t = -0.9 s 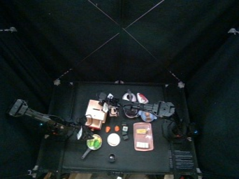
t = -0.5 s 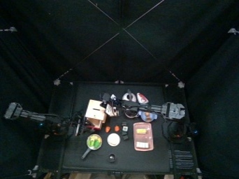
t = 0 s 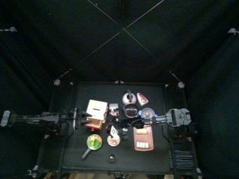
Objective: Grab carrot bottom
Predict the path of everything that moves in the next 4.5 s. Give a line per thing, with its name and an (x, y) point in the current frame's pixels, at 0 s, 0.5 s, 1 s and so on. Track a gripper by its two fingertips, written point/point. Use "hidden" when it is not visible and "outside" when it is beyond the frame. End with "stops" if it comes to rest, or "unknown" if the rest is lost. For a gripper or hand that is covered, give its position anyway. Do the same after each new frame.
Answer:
right gripper: (113, 138)/(116, 134) (114, 137)/(117, 133) (112, 136)/(116, 132) (109, 136)/(113, 131) (107, 135)/(112, 129) (107, 134)/(111, 128) (106, 133)/(111, 127) stops

